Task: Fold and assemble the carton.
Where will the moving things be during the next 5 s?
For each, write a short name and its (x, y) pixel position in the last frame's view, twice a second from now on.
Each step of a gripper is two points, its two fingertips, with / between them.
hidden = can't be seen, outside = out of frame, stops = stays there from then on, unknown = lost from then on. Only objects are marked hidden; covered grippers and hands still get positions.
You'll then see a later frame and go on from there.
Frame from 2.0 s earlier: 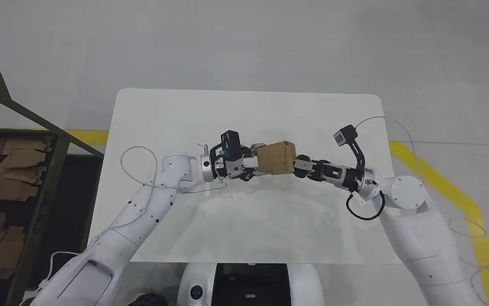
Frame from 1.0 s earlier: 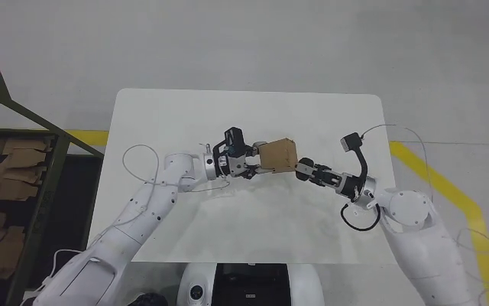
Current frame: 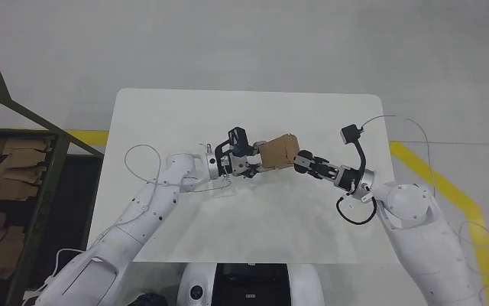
brown cardboard carton: (280, 151) (280, 151) (280, 151) (278, 155) (274, 165) (281, 167) (312, 155) (318, 153) stops
robot's left gripper: (268, 145)/(275, 167) (269, 147)/(275, 165) (270, 147)/(276, 165) (266, 151)/(271, 168) (262, 163)/(265, 179) (259, 163)/(261, 179) (258, 165)/(260, 179) (260, 140)/(265, 157) (279, 123)/(286, 137) (295, 126)/(301, 137) (304, 128)/(310, 139)
robot's right gripper: (293, 158)/(293, 158) (290, 157)/(290, 157) (291, 156)/(291, 156) (294, 158)/(294, 158) (287, 170)/(288, 170) (284, 182)/(285, 182) (290, 181)/(290, 181) (333, 156)/(332, 158) (329, 162)/(329, 164) stops

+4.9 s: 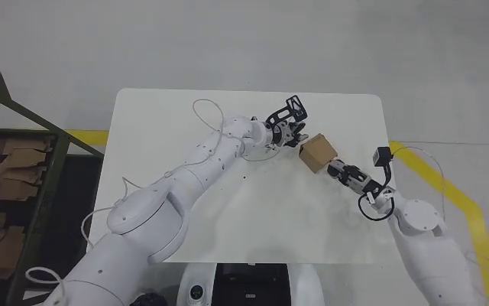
robot's left gripper: (303, 127)/(309, 138) (305, 129)/(311, 139) (309, 130)/(315, 141) (307, 130)/(312, 139) (310, 129)/(315, 138) (314, 130)/(319, 140) (301, 122)/(307, 132) (298, 109)/(304, 119) (282, 114)/(286, 126) (247, 105)/(256, 121) (202, 91)/(231, 131)
robot's right gripper: (330, 160)/(329, 163) (327, 159)/(327, 161) (325, 159)/(325, 161) (326, 158)/(326, 160) (331, 155)/(331, 157) (330, 153)/(330, 154) (333, 154)/(332, 156) (350, 151)/(349, 153) (372, 136)/(369, 138) (387, 120)/(387, 121) (405, 117)/(405, 116)

